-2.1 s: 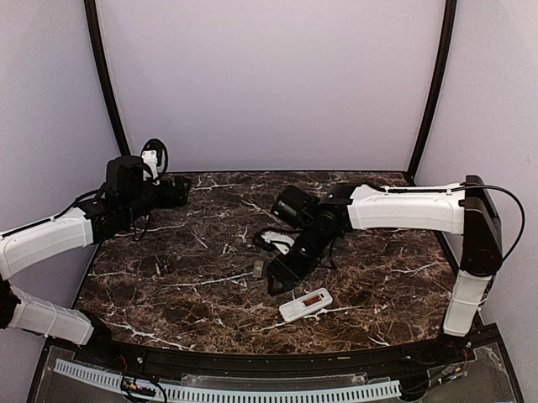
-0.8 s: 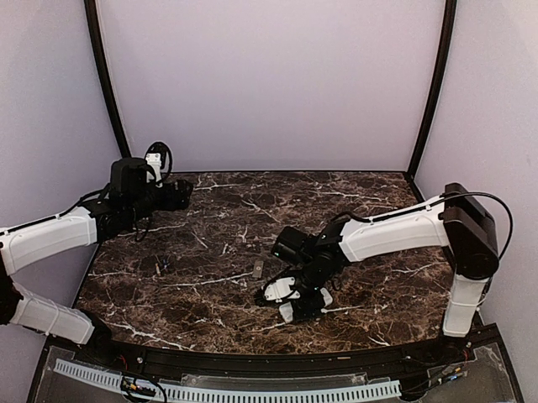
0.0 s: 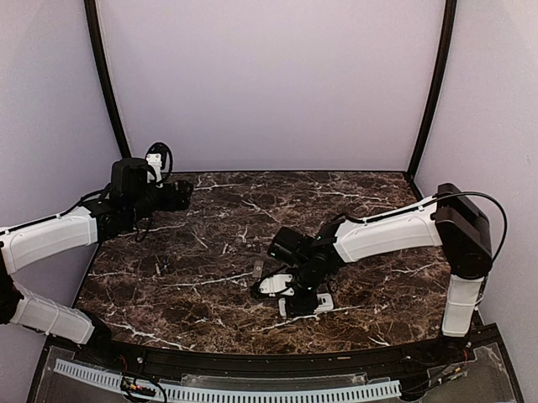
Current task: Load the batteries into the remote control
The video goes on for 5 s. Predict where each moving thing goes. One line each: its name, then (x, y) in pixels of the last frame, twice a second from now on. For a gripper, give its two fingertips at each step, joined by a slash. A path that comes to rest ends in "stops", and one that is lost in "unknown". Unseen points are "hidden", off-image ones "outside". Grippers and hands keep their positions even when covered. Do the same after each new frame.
dark blue battery: (166, 266) (166, 266) (166, 266) (166, 266) (166, 266) (166, 266) (166, 266) hidden hidden hidden (272, 176)
robot's left gripper: (163, 186)/(192, 187) (154, 215)/(181, 207) (139, 264)/(149, 256) (152, 259)/(160, 255) (157, 260)/(163, 258) (162, 263)/(168, 261) (167, 261)/(168, 260) (181, 254)/(183, 254) (230, 222)/(232, 223) (268, 168)/(269, 169) (272, 162)/(274, 163)
robot's right gripper: (290, 316)/(288, 297) (280, 299)/(284, 272) (281, 253)/(295, 234) (287, 264)/(301, 246) (287, 265)/(300, 247) (290, 269)/(303, 251) (291, 269)/(304, 251) (296, 251)/(311, 235) (299, 220)/(314, 210) (286, 180)/(294, 171) (268, 189)/(273, 181)

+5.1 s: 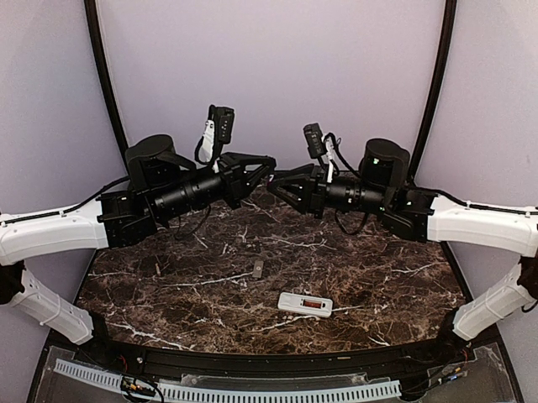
dark blue battery: (272, 176) (275, 176) (278, 176) (293, 216) hidden hidden hidden hidden hidden hidden hidden
robot's left gripper: (272, 162)/(274, 163) (273, 162)/(274, 163) (273, 167)/(281, 172) (244, 167)/(264, 175) (187, 162)/(212, 162) (178, 161)/(203, 161) (177, 163)/(202, 164) (176, 163)/(201, 163) (174, 162)/(199, 162) stops
robot's right gripper: (268, 187)/(272, 180) (268, 178)/(270, 175) (273, 183)/(274, 182) (296, 217)/(297, 216) (311, 291)/(312, 289) (318, 303)/(319, 302) (318, 305)/(319, 301) (317, 306)/(320, 298) (314, 306)/(317, 297) (311, 306)/(313, 298) (310, 304)/(312, 298)

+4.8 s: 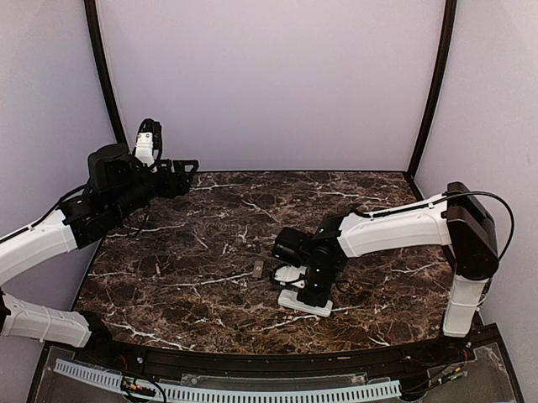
robot's left gripper: (171, 162)/(197, 164) (170, 161)/(195, 163) (169, 161)/(194, 162) (168, 160)/(194, 162) (168, 160)/(194, 162) (148, 219)/(173, 209) (138, 268)/(157, 255) (147, 272)/(160, 263) (154, 271)/(164, 263) (154, 274)/(164, 266) (153, 275)/(157, 272)
robot's right gripper: (311, 303)/(312, 298) (310, 306)/(312, 298) (310, 308)/(313, 298) (312, 297)/(320, 286) (312, 304)/(320, 296) (307, 288)/(315, 279) (311, 285)/(319, 277) (313, 285)/(321, 276) (314, 284)/(322, 275) (315, 283)/(323, 274) (320, 288)/(328, 279)

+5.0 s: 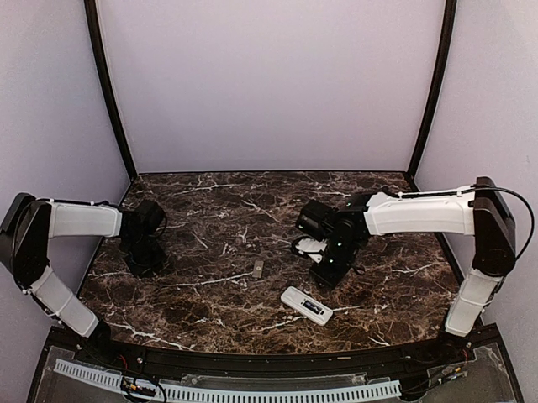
gold and white battery: (158, 269) hidden (190, 165) (246, 140) (257, 143) (257, 143) (259, 146) (259, 150) (265, 152) (277, 194) (277, 204)
robot's left gripper: (153, 275)/(157, 273) (155, 268)/(157, 267) (191, 169)/(193, 168) (248, 140)/(249, 141) (259, 144)/(260, 146) (259, 144)/(260, 146) (260, 145)/(261, 147) (260, 151)/(262, 153) (256, 151)/(268, 167) (258, 163)/(266, 193) (266, 186)/(267, 206)
robot's right gripper: (320, 288)/(328, 279) (319, 285)/(327, 275) (299, 214)/(309, 204) (273, 151)/(281, 139) (254, 163)/(259, 152) (252, 163)/(257, 153) (253, 161)/(256, 155) (256, 164)/(257, 161) (261, 161)/(263, 159) (281, 205)/(281, 202) (282, 216)/(282, 212)

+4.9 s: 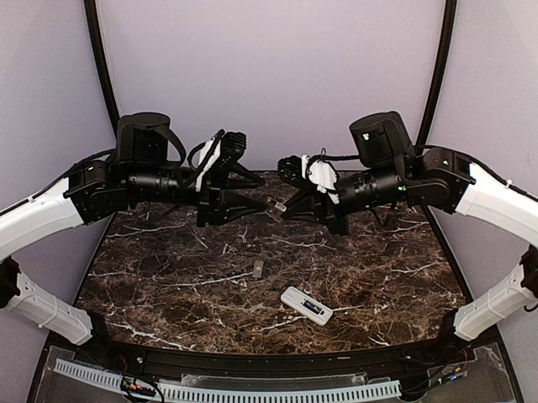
gold and white battery: (277, 204) (277, 204) (278, 201) (285, 166) (293, 171) (294, 173) (313, 203) (330, 253) (318, 278) (304, 285) (300, 281)
robot's left gripper: (265, 184)/(266, 207) (271, 194)/(271, 207) (273, 195)/(273, 199) (274, 160)/(275, 162) (281, 164)/(281, 166) (283, 167)/(283, 169) (280, 167)/(286, 200) (280, 263)/(271, 300) (290, 278)/(277, 310) (275, 282)/(267, 314) (275, 282)/(268, 314)
robot's right gripper: (282, 215)/(282, 212) (281, 215)/(281, 212) (281, 215)/(282, 205) (304, 193)/(313, 165) (297, 185)/(296, 170) (294, 176)/(294, 174) (300, 177)/(300, 176) (329, 259)/(330, 259) (317, 277)/(319, 277) (305, 284)/(306, 284) (303, 290)/(303, 290)

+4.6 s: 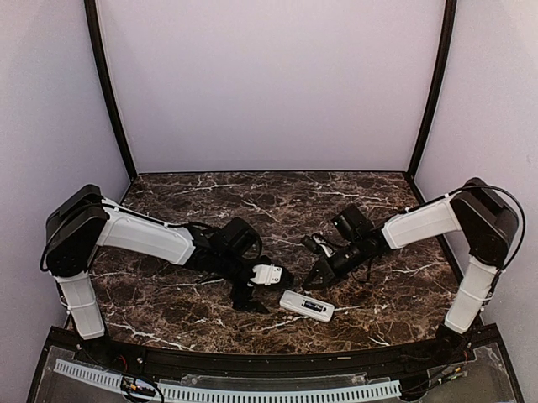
gold and white battery: (303, 288) (298, 278) (307, 253) (325, 239) (334, 237) (336, 245) (338, 252) (341, 264) (335, 274) (335, 281) (332, 293)
robot's left gripper: (275, 281)/(267, 313) (275, 281)/(268, 313) (253, 230)/(266, 266) (195, 171)/(224, 174) (181, 172)/(208, 166) (183, 187)/(209, 180) (174, 195)/(200, 189) (215, 193)/(240, 208) (269, 291)/(271, 325) (287, 293)/(285, 324) (289, 298)/(288, 324)
robot's right gripper: (304, 287)/(305, 287) (301, 282)/(302, 282) (321, 246)/(322, 246) (339, 230)/(340, 229) (336, 239)/(337, 239) (341, 249)/(342, 249) (341, 251)/(342, 251) (342, 263)/(344, 263) (338, 274)/(339, 274) (336, 280)/(337, 281) (333, 294)/(334, 294)

